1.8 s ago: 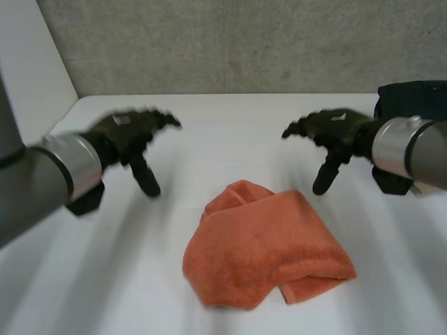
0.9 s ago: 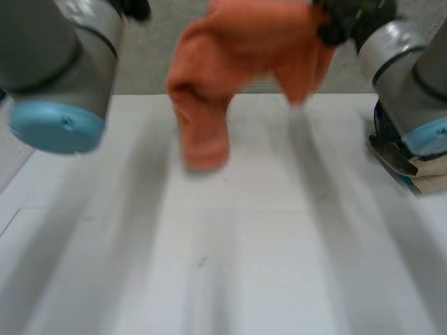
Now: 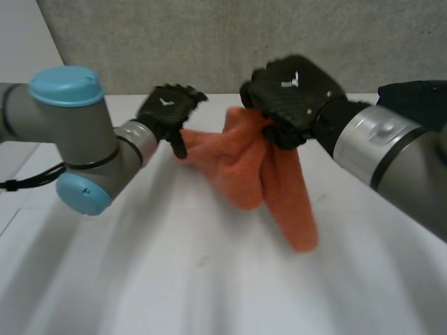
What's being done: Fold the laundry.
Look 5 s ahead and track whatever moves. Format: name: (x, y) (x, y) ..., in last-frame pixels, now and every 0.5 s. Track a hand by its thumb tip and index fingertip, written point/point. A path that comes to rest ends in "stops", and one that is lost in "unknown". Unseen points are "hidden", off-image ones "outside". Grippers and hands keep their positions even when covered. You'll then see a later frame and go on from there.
orange towel: (255, 166) (260, 141) (235, 190) (233, 200) (235, 199) (234, 163) (219, 58) (214, 191) (219, 191) (217, 192) (212, 191)
left robot hand: (182, 156)/(206, 98) (173, 126)/(178, 112) (147, 161)/(149, 143) (147, 163)/(172, 100) (164, 173)/(187, 137) (165, 156)/(183, 141) (116, 86)/(124, 64) (128, 209)/(144, 169) (105, 219)/(122, 186) (107, 206)/(115, 191) (97, 193)/(105, 178)
right robot hand: (269, 134)/(250, 110) (304, 86)/(291, 64) (292, 144)/(278, 126) (308, 205)/(286, 141) (309, 198)/(296, 158) (314, 166)/(308, 145) (330, 95)/(323, 71) (327, 212)/(312, 186) (335, 192)/(312, 151) (319, 186)/(285, 156) (324, 184)/(292, 157)

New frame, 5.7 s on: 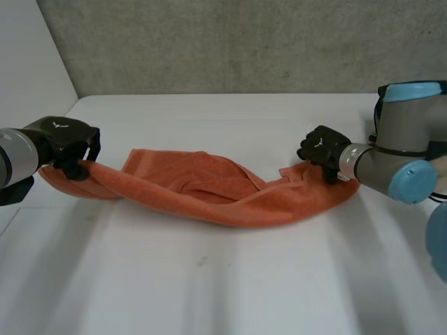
orange towel: (206, 188) (208, 190) (206, 191) (204, 192) (207, 91) (201, 96) (215, 183) (223, 215) (223, 201) (222, 188) (219, 207)
left robot hand: (82, 175)/(91, 160) (72, 197)/(82, 180) (72, 201)/(82, 185) (77, 199)/(85, 184) (46, 55)/(51, 42) (52, 81)/(58, 68) (42, 202)/(62, 184) (40, 249)/(67, 227) (49, 240)/(75, 215) (58, 231)/(82, 203) (51, 227)/(79, 203)
right robot hand: (330, 181)/(302, 158) (360, 192)/(338, 175) (364, 215)/(341, 191) (359, 209)/(338, 187) (389, 53)/(381, 38) (368, 84)/(360, 67) (395, 194)/(376, 178) (406, 233)/(384, 219) (397, 221)/(378, 208) (387, 208)/(371, 197) (401, 221)/(380, 204)

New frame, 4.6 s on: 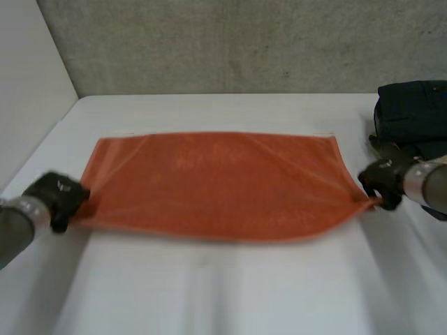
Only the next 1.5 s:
orange towel: (222, 185) (219, 203) (217, 191) (218, 193)
left robot hand: (59, 229)/(84, 200) (61, 211)/(85, 188) (95, 167)/(113, 139) (99, 173)/(124, 131)
right robot hand: (386, 206)/(370, 195) (393, 209)/(374, 191) (367, 173)/(352, 146) (363, 174)/(346, 133)

